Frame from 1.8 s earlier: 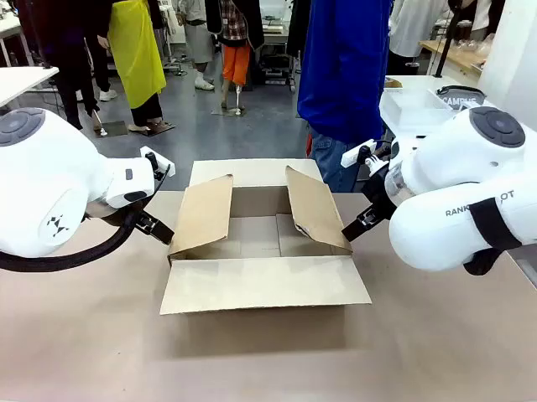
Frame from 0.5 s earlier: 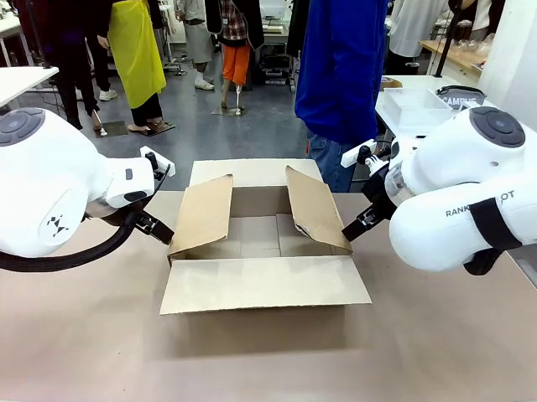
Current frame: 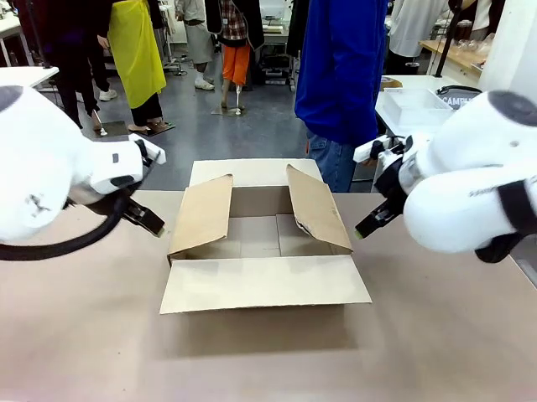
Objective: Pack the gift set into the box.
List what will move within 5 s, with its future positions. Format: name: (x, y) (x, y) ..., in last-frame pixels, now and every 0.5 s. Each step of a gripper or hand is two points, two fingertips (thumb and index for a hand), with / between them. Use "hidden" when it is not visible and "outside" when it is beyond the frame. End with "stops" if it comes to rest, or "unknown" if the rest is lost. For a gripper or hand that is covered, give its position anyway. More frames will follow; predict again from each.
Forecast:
hand on the left: (378, 159)/(373, 166) (377, 160)/(369, 165) (422, 133)/(417, 139) (448, 123)/(445, 129) (447, 131)/(444, 136) outside outside outside outside outside outside
robot's left gripper: (159, 234)/(130, 216) (86, 196)/(53, 199) outside outside (35, 151)/(17, 171) (197, 173)/(163, 174) (205, 185)/(172, 186) (219, 186)/(184, 185) (233, 195)/(194, 191) (245, 204)/(206, 202) (229, 204)/(189, 202)
robot's right gripper: (387, 215)/(359, 234) (468, 203)/(441, 199) outside outside (487, 178)/(468, 161) (341, 174)/(319, 197) (333, 182)/(313, 204) (326, 182)/(306, 206) stops

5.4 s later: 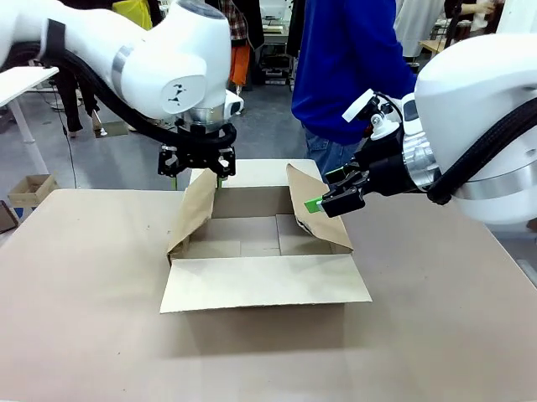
robot's left gripper: (219, 189)/(178, 187) (185, 180)/(143, 181) (151, 183)/(113, 193) (135, 206)/(116, 221) (139, 201)/(118, 216) stops
robot's right gripper: (327, 182)/(307, 206) (327, 182)/(307, 206) (327, 181)/(307, 206) (327, 181)/(307, 206) (325, 182)/(305, 207) (321, 184)/(296, 208) (318, 155)/(277, 177) (318, 192)/(282, 209) (320, 189)/(284, 205) (345, 169)/(307, 186) (369, 170)/(328, 183)

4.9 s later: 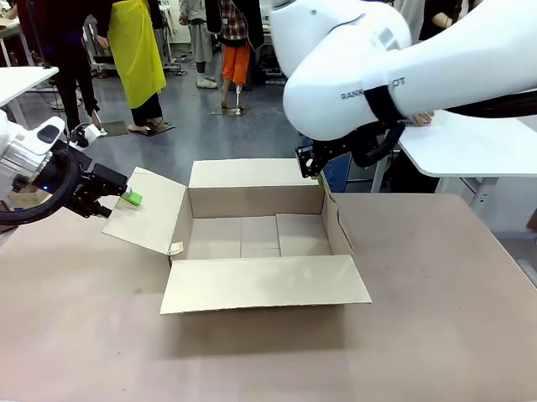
white plastic basket: hidden hidden hidden (356, 125) (340, 123) (294, 129) (262, 203) (259, 222) (258, 230) stops
grey CAMPUS pencil case: hidden hidden hidden (362, 118) (347, 116) (306, 121) (278, 195) (274, 219) (272, 229) stops
white digital clock: hidden hidden hidden (332, 123) (311, 118) (263, 120) (227, 193) (224, 219) (223, 229) stops
black pen: hidden hidden hidden hidden hidden hidden (207, 204) (205, 229) (205, 240) stops
white marker with black cap: hidden hidden hidden hidden hidden hidden (213, 206) (211, 231) (210, 241) stops
hand on the left: (433, 114)/(429, 122) (387, 95)/(388, 107) (358, 102)/(361, 115) (316, 112)/(320, 125) (294, 106)/(292, 120) (246, 105)/(232, 115) (208, 176)/(190, 186) (225, 148)/(218, 157) outside outside outside
hand on the right: outside (386, 77)/(395, 86) (378, 87)/(388, 95) (369, 100)/(379, 108) (367, 98)/(375, 108) (348, 103)/(356, 119) (321, 164)/(335, 187) (311, 134)/(304, 153) (312, 139)/(303, 154) (320, 168)/(321, 179) (330, 158)/(335, 169)
robot's left gripper: (138, 203)/(117, 217) (138, 203)/(117, 217) (138, 203)/(117, 217) (138, 203)/(117, 217) (138, 203)/(117, 217) (138, 203)/(117, 217) (138, 203)/(117, 217) (138, 203)/(117, 217) (137, 201)/(117, 216) (12, 117)/(28, 158) outside/(10, 198)
robot's right gripper: (363, 168)/(323, 182) (418, 186)/(374, 194) (424, 194)/(380, 200) (423, 193)/(378, 199) (423, 193)/(378, 199) (423, 193)/(378, 199) (423, 193)/(378, 199) (423, 193)/(378, 199) (422, 192)/(377, 198) (443, 163)/(406, 150) (496, 184)/(498, 142)

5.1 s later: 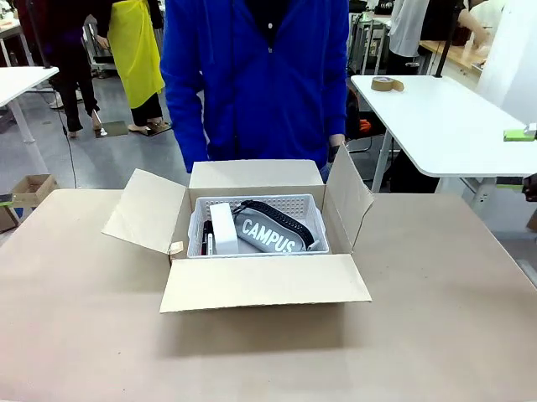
brown cardboard box: (261, 240) (261, 240) (261, 240) (261, 240) (261, 240) (262, 242) (262, 253) (251, 256) stops
hand on the left: outside (127, 167)/(144, 184) (171, 168)/(182, 194) (186, 190)/(195, 225) (162, 234)/(170, 273) (208, 229)/(196, 269) (211, 209)/(184, 237) (227, 199)/(190, 208) (227, 206)/(190, 219) stops
hand on the right: (332, 154)/(338, 165) (372, 148)/(364, 176) (346, 162)/(337, 185) (317, 180)/(323, 197) (311, 192)/(339, 205) (311, 198)/(325, 197) (305, 230)/(329, 235) (291, 244)/(319, 264) (284, 209)/(310, 223) (283, 204)/(309, 218) (283, 204)/(309, 218)
robot's left gripper: outside/(12, 198) outside outside/(1, 192) outside/(1, 192) outside/(1, 192) outside/(1, 192) outside/(1, 192) outside/(3, 191) (89, 189)/(112, 201) (128, 220)/(142, 211) (168, 214)/(177, 190)
robot's right gripper: (496, 181)/(502, 138) (490, 185)/(490, 144) (494, 186)/(494, 144) (494, 186)/(494, 145) (494, 186)/(494, 145) (494, 186)/(494, 145) (494, 186)/(494, 145) (491, 186)/(491, 145) (362, 174)/(351, 158) (326, 183)/(317, 181) (288, 188)/(292, 212)

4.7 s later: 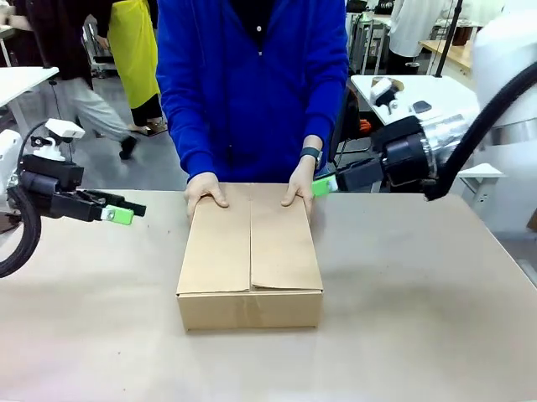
roll of brown tape: (383, 84) (383, 84) (383, 84) (383, 84) (383, 84) (383, 84) (383, 84) (383, 84) (390, 88) (336, 106) (283, 121)
hand on the left: (227, 206)/(190, 219) (227, 206)/(190, 219) (227, 206)/(190, 219) (227, 207)/(190, 219) (226, 206)/(190, 218) (235, 185)/(218, 190) outside (295, 172)/(303, 180) (315, 152)/(313, 159) (301, 141)/(301, 147) (273, 129)/(276, 134)
hand on the right: (283, 204)/(309, 218) (283, 204)/(309, 218) (283, 205)/(308, 218) (284, 205)/(308, 219) (285, 204)/(308, 217) (284, 183)/(284, 189) (339, 154)/(344, 161) (364, 91)/(376, 90) (376, 85)/(389, 82) (330, 95)/(342, 101) (278, 100)/(292, 118)
robot's left gripper: (131, 219)/(145, 211) (192, 229)/(200, 197) (205, 257)/(215, 226) (204, 254)/(213, 226) stops
robot's right gripper: (316, 185)/(310, 189) (278, 195)/(286, 228) (273, 214)/(277, 243) (281, 220)/(284, 244) stops

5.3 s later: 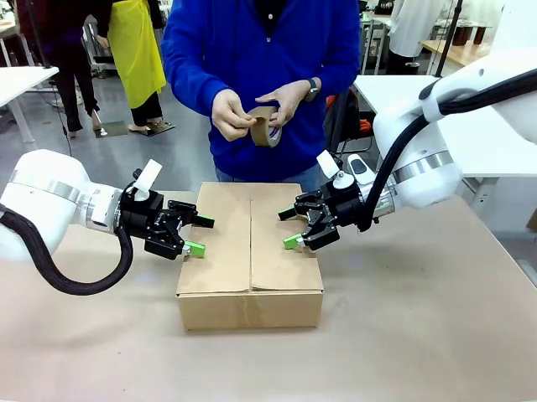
roll of brown tape: (266, 126) (260, 132) (251, 162) (250, 165) (249, 168) (249, 168) (249, 169) (249, 169) (252, 160) (255, 162) (257, 172)
hand on the left: (253, 118)/(255, 122) (256, 191)/(260, 201) (256, 306)/(258, 317) (270, 302)/(261, 314) (284, 299)/(263, 312) (283, 267)/(265, 302) (282, 235)/(264, 282) (280, 202)/(263, 247) (278, 196)/(261, 239) (276, 188)/(262, 229) (274, 179)/(263, 217)
hand on the right: (257, 100)/(271, 125) (259, 114)/(270, 133) (249, 156)/(263, 172) (249, 159)/(262, 174) (248, 162)/(261, 177) (247, 162)/(260, 177) (246, 160)/(259, 175) (243, 152)/(258, 168) (248, 156)/(261, 167) (253, 162)/(263, 171) (259, 170)/(266, 178)

